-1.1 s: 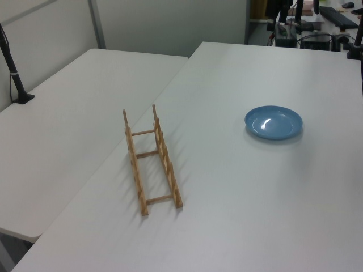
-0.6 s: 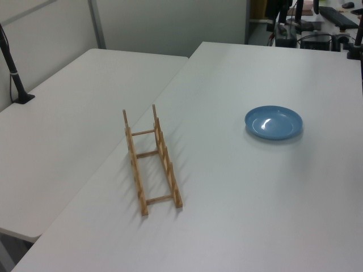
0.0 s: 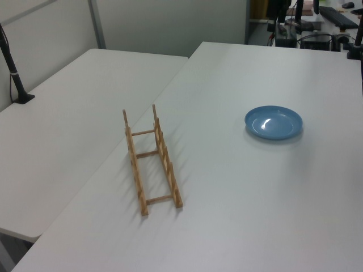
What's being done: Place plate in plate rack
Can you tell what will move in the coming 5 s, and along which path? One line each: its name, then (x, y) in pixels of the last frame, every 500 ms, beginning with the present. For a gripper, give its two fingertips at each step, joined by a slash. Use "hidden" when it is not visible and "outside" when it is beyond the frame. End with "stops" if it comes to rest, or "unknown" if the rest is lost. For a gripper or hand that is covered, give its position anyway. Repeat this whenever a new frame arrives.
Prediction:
blue plate: (273, 122) (273, 122) (273, 122) (273, 122) (273, 123) (268, 122) (253, 109) (223, 70) (191, 64) (162, 63) (139, 69)
gripper: (280, 23)/(271, 32) (284, 25)/(286, 34) (288, 57)/(289, 66) (286, 94)/(284, 104) (280, 107)/(275, 115) (274, 110)/(273, 112) (264, 91)/(263, 92) (237, 53)/(236, 53) (209, 41)/(208, 42) (185, 44)/(184, 45) (165, 54)/(164, 55)

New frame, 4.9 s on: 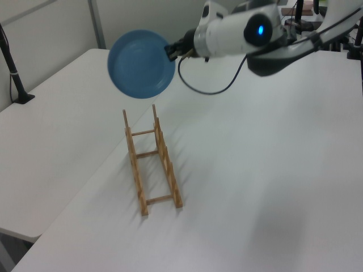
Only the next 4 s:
blue plate: (141, 64) (135, 80) (134, 90) (136, 98) (139, 107) (140, 110) stops
gripper: (168, 49)/(167, 50) (161, 67)/(160, 67) (160, 74)/(159, 75) (161, 79)/(159, 81) (171, 71)/(154, 84) (182, 56)/(159, 63) (225, 43)/(202, 52) (279, 36)/(264, 48) (271, 42)/(262, 53)

